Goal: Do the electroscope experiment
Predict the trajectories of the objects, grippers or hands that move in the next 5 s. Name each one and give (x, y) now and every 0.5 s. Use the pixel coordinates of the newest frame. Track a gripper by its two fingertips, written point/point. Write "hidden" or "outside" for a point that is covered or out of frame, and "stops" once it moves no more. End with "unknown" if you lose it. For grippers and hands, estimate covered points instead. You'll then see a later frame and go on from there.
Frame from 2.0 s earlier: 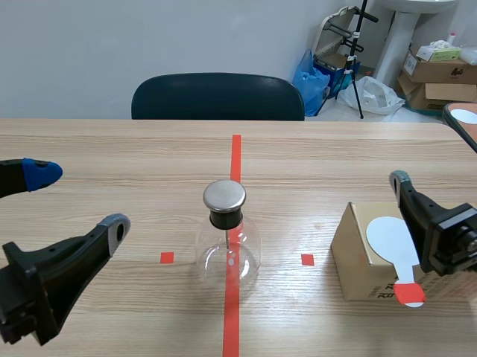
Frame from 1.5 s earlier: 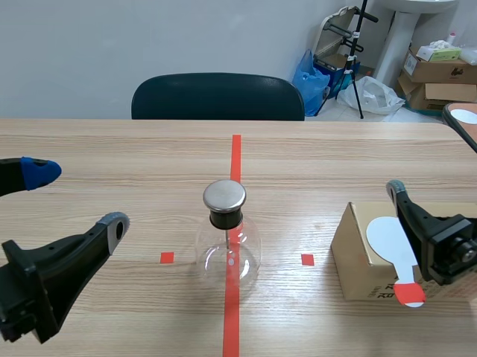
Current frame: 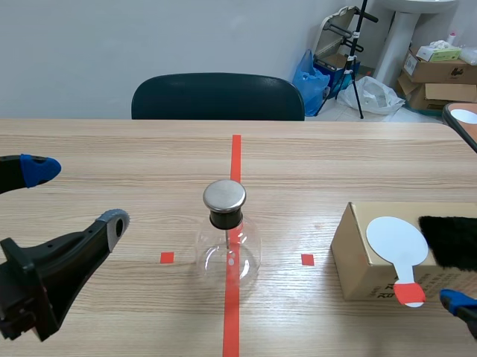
robot's right gripper: outside/(449, 307) (412, 329)/(446, 269) (397, 305)/(432, 248) (395, 313)/(424, 256) (390, 314)/(417, 257) (394, 306)/(413, 267) (399, 295)/(406, 280) (402, 288)/(402, 287) stops

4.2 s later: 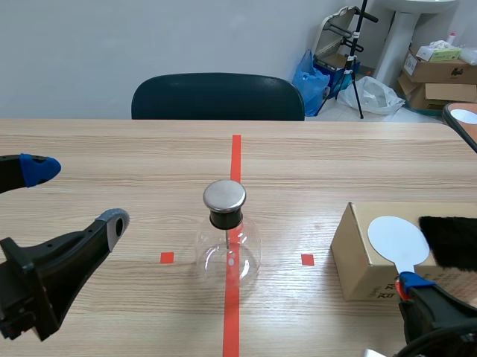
white plastic paddle with red tape: (401, 254) (401, 254) (401, 254) (401, 254) (401, 254) (401, 254) (404, 252) (417, 234) (405, 170) (360, 145) (327, 168)
robot's left gripper: (61, 169)/(122, 210) (61, 169)/(122, 210) (61, 169)/(122, 209) (61, 169)/(122, 209) (61, 169)/(122, 209) (61, 169)/(122, 209) (61, 169)/(122, 209) (61, 169)/(122, 210) (63, 174)/(120, 223) (75, 243)/(75, 243) (78, 264)/(78, 264)
robot's right gripper: (405, 287)/(406, 286) (405, 287)/(406, 286) (405, 287)/(406, 286) (405, 287)/(406, 286) (405, 287)/(406, 286) (405, 287)/(406, 286) (405, 287)/(406, 286) (422, 265)/(423, 264) (406, 191)/(406, 190) (353, 167)/(354, 165) (325, 196)/(326, 195)

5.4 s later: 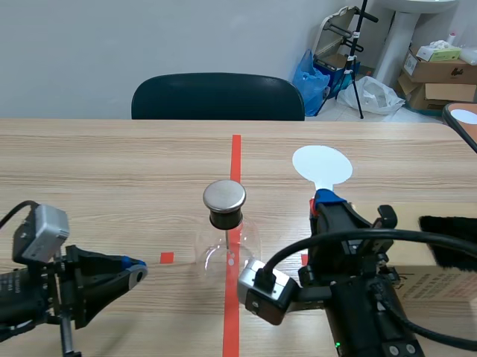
robot's left gripper: (146, 269)/(146, 269) (181, 265)/(181, 265) (189, 257)/(189, 257) stops

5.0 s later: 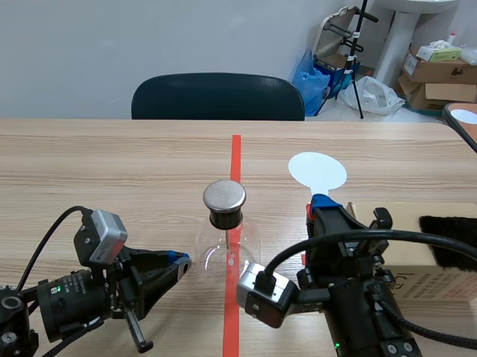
white plastic paddle with red tape: (318, 181) (316, 178) (315, 179) (305, 185) (254, 194) (225, 204) (222, 205) (234, 200) (289, 188) (349, 183) (334, 183)
robot's right gripper: (316, 207)/(317, 206) (316, 208)/(317, 206) (313, 205)/(314, 204) (307, 210)/(307, 209) (258, 223)/(259, 222) (234, 236)/(234, 235) (233, 236)/(233, 235) (234, 236)/(234, 234) (293, 211)/(293, 210) (352, 207)/(353, 206) (341, 206)/(341, 205)

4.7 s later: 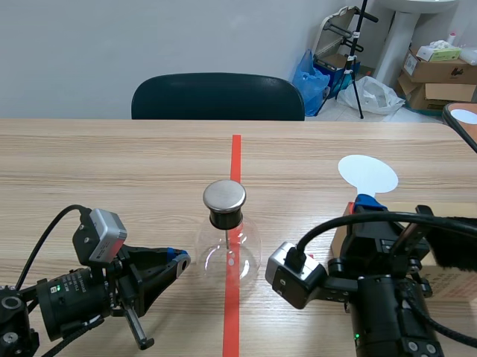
white plastic paddle with red tape: (367, 184) (312, 182) (279, 190) (247, 197) (234, 199) (258, 194) (308, 187) (347, 182) stops
robot's right gripper: (359, 207)/(360, 206) (310, 208)/(310, 207) (242, 231)/(242, 230) (237, 234)/(237, 232) (237, 234)/(237, 232) (271, 217)/(272, 216) (340, 206)/(341, 205) stops

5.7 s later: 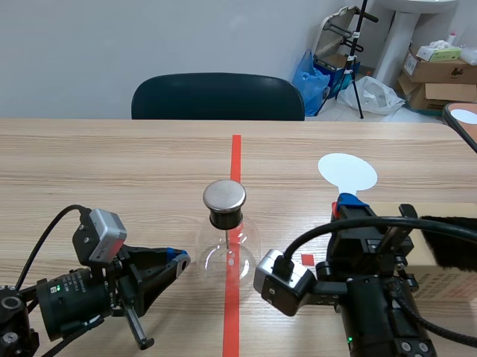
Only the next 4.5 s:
white plastic paddle with red tape: (347, 182) (347, 182) (347, 182) (347, 182) (352, 178) (379, 171) (421, 212) (452, 216) (476, 225) (476, 248)
robot's left gripper: (187, 257)/(187, 257) (187, 257)/(187, 257) (187, 257)/(187, 257) (186, 255)/(186, 255) (186, 255)/(186, 255) (186, 255)/(186, 255) (186, 255)/(186, 255) (120, 260)/(120, 260) (50, 285)/(50, 285) outside
robot's right gripper: (342, 206)/(343, 205) (342, 206)/(343, 205) (342, 206)/(343, 205) (342, 206)/(343, 205) (342, 206)/(343, 205) (378, 190)/(379, 189) (435, 243)/(436, 242) outside outside outside

